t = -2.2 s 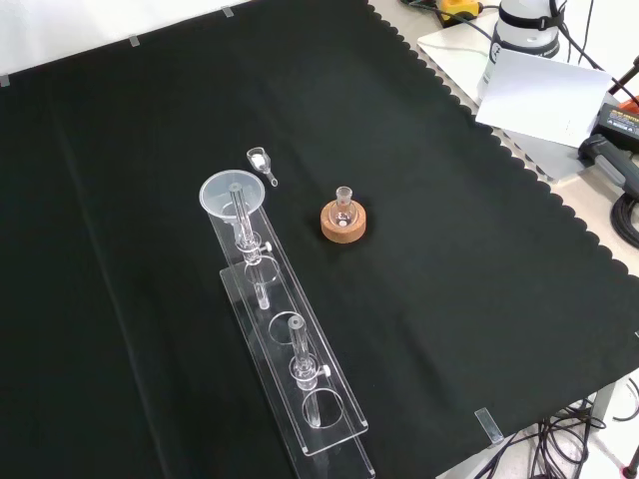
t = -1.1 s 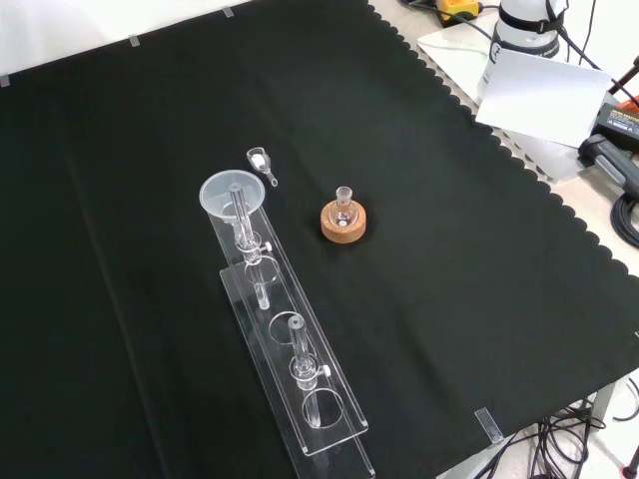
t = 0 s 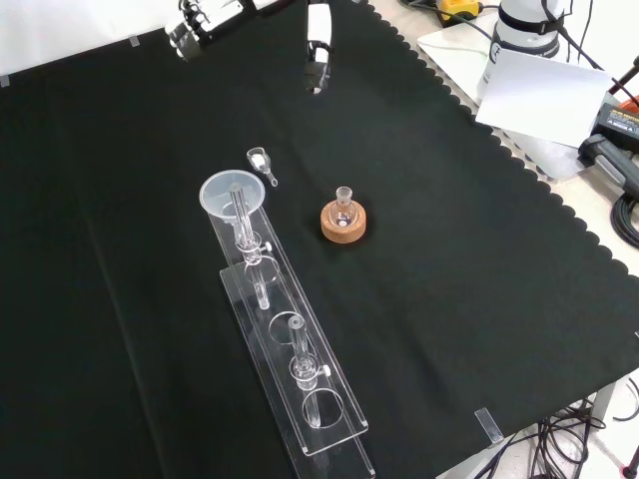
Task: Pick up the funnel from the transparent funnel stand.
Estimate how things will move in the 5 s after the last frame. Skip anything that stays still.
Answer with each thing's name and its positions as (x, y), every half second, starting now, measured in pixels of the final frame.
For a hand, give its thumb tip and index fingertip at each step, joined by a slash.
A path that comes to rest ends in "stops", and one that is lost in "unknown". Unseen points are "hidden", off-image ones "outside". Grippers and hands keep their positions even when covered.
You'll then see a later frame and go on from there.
white five-fingered robot hand: (315, 93)/(190, 59) (309, 124)/(179, 96) (305, 143)/(177, 122) (301, 162)/(176, 148) (298, 181)/(176, 173) (301, 197)/(183, 197) (300, 213)/(186, 219) (290, 228)/(177, 230) (280, 243)/(167, 241) (276, 241)/(167, 238) (281, 211)/(176, 208)

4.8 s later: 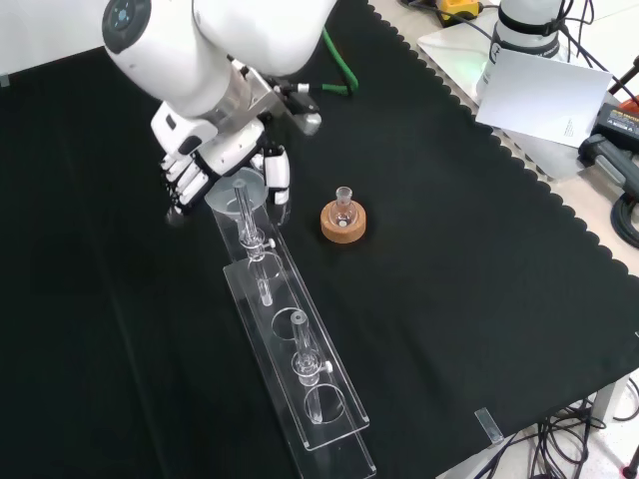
translucent plastic funnel: (238, 199) (238, 198) (238, 198) (238, 198) (238, 198) (238, 198) (238, 198) (236, 198) (237, 184) (239, 166) (242, 149)
white five-fingered robot hand: (281, 225)/(175, 223) (282, 190)/(178, 186) (284, 155)/(181, 150) (285, 154)/(182, 151) (285, 174)/(181, 173) (285, 194)/(180, 195) (284, 214)/(178, 215) (282, 210)/(186, 211) (284, 191)/(192, 188) (286, 170)/(197, 161) (289, 149)/(202, 135)

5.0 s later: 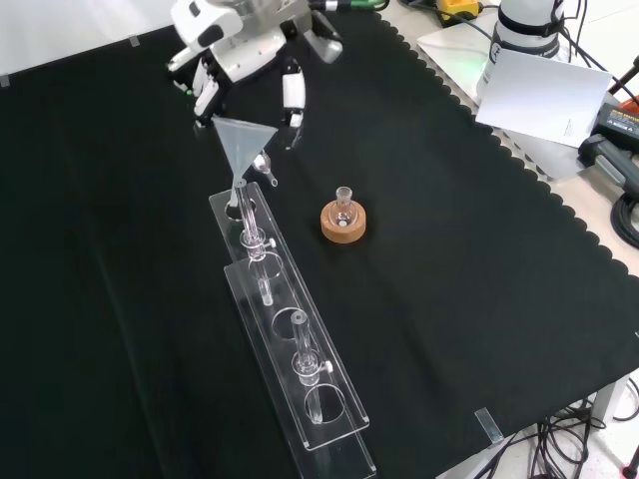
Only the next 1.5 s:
translucent plastic funnel: (242, 149) (262, 113) (279, 106) (293, 101)
white five-fingered robot hand: (289, 149)/(202, 135) (310, 118)/(221, 97) (325, 111)/(239, 91) (336, 105)/(254, 86)

